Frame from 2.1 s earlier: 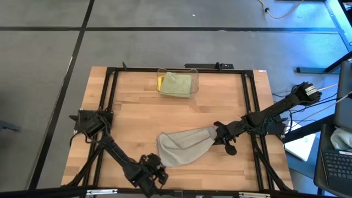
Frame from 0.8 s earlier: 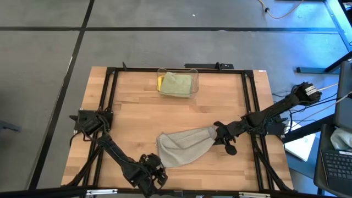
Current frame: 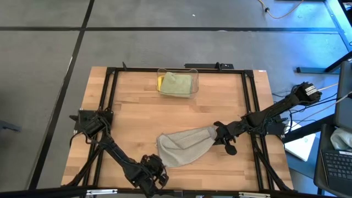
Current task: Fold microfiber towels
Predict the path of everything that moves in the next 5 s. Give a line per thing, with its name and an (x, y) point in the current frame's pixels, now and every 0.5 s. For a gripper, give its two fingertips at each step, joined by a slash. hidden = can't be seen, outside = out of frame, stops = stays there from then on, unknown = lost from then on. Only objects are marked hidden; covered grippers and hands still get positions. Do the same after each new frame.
grey microfiber towel: (183, 146) (184, 145) (185, 149) (185, 135) (185, 141) (185, 143) (185, 125) (189, 135) (192, 149) stops
robot's left gripper: (164, 165)/(165, 166) (165, 162)/(165, 162) (160, 146)/(160, 146) (159, 143)/(159, 143) (155, 145)/(155, 145) (153, 150)/(153, 150) (153, 128)/(153, 128) (166, 157)/(166, 157) (167, 164)/(167, 164) stops
robot's right gripper: (212, 145)/(212, 145) (211, 146)/(211, 146) (212, 140)/(212, 139) (212, 125)/(212, 125) (214, 126)/(214, 126) (217, 133)/(217, 132) (215, 117)/(215, 116) (222, 144)/(222, 143) (224, 151)/(224, 151) stops

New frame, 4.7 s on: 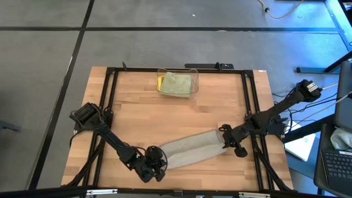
grey microfiber towel: (192, 149) (191, 149) (192, 149) (192, 149) (193, 149) (192, 148) (192, 148) (192, 148) (191, 147) (190, 145) (189, 141)
robot's left gripper: (167, 163)/(167, 163) (168, 163)/(168, 163) (168, 164)/(168, 165) (166, 165)/(167, 167) (167, 163)/(168, 165) (169, 161)/(169, 162) (170, 160)/(170, 161) (168, 161)/(170, 164) (171, 159)/(173, 162) (171, 155)/(171, 156) (161, 120)/(161, 120)
robot's right gripper: (223, 148)/(223, 148) (221, 150)/(221, 150) (225, 149)/(225, 148) (226, 151)/(225, 149) (226, 151)/(225, 149) (224, 150)/(223, 147) (222, 147)/(222, 147) (222, 147)/(222, 147) (222, 147)/(222, 146) (217, 138)/(217, 138) (213, 102)/(213, 102)

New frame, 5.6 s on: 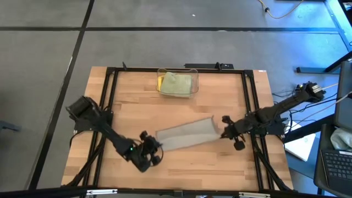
grey microfiber towel: (188, 135) (189, 144) (188, 148) (189, 154) (190, 160) (190, 165) (192, 163) (194, 148) (195, 133) (195, 127) (194, 124)
robot's left gripper: (163, 143)/(163, 143) (162, 158)/(162, 158) (163, 162)/(163, 162) (166, 172)/(166, 172) (165, 178)/(165, 178) (171, 195)/(171, 195) (173, 193)/(173, 193) outside (154, 148)/(154, 148) (146, 137)/(146, 137) (160, 130)/(160, 131)
robot's right gripper: (220, 138)/(219, 137) (222, 148)/(222, 148) (218, 142)/(218, 142) (220, 152)/(220, 152) (225, 160)/(224, 159) (224, 160)/(224, 160) (226, 155)/(226, 155) (230, 161)/(230, 161) (219, 126)/(219, 126) (218, 117)/(218, 117) (216, 114)/(216, 114)

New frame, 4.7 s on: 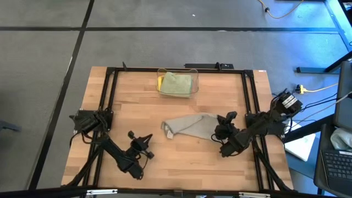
grey microfiber towel: (195, 126) (194, 123) (197, 126) (200, 128) (200, 126) (200, 126) (200, 126) (200, 126) (200, 127) (200, 126) (198, 138)
robot's left gripper: (152, 135)/(152, 135) (167, 125)/(169, 127) (180, 115)/(183, 119) (191, 114)/(194, 119) (205, 112)/(208, 118) (203, 116)/(207, 122) (203, 110)/(207, 116) (204, 113)/(205, 115) (207, 116)/(208, 117) (205, 112)/(206, 114) (204, 131)/(204, 131)
robot's right gripper: (217, 115)/(217, 115) (214, 112)/(215, 112) (214, 108)/(214, 108) (205, 113)/(205, 113) (205, 115)/(205, 115) (206, 114)/(206, 114) (206, 114)/(206, 114) (206, 114)/(206, 114) (206, 115)/(206, 114) (206, 115)/(206, 114) (207, 121)/(207, 118)

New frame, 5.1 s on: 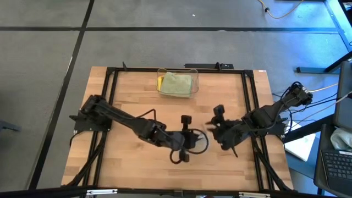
grey microfiber towel: (197, 141) (185, 164) (186, 160) (187, 158) (186, 160) (186, 160) (188, 159) (193, 154) (200, 144) (208, 125) (207, 111)
robot's left gripper: (203, 136)/(203, 136) (191, 157)/(191, 157) (192, 155)/(192, 155) (192, 155)/(192, 155) (192, 156)/(192, 156) (194, 155)/(194, 155) (193, 155)/(193, 155) (193, 154)/(193, 154) (193, 152)/(193, 152) (195, 115)/(195, 115) (194, 103)/(194, 103)
robot's right gripper: (207, 127)/(206, 122) (206, 161)/(200, 150) (199, 158)/(195, 148) (200, 157)/(196, 147) (207, 149)/(204, 141) (201, 163)/(197, 156) (198, 165)/(193, 157) (200, 166)/(195, 160) (202, 156)/(202, 155) (217, 124)/(217, 123) (217, 104)/(217, 103)

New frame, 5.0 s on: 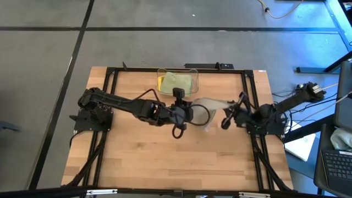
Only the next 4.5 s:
grey microfiber towel: (207, 111) (204, 102) (203, 128) (201, 151) (200, 155) (200, 155) (200, 156) (201, 156) (200, 154) (201, 151)
robot's left gripper: (194, 103)/(194, 103) (188, 92)/(188, 92) (185, 120)/(185, 120) (190, 161)/(190, 161) (185, 157)/(185, 157) (184, 141)/(184, 141) (188, 152)/(188, 152) (186, 171)/(186, 171) (183, 152)/(183, 152) (185, 145)/(185, 145)
robot's right gripper: (217, 104)/(217, 103) (213, 98)/(214, 97) (212, 128)/(212, 127) (220, 163)/(220, 163) (214, 164)/(214, 163) (212, 143)/(212, 142) (220, 163)/(220, 163) (218, 173)/(218, 172) (214, 157)/(214, 157) (215, 152)/(215, 151)

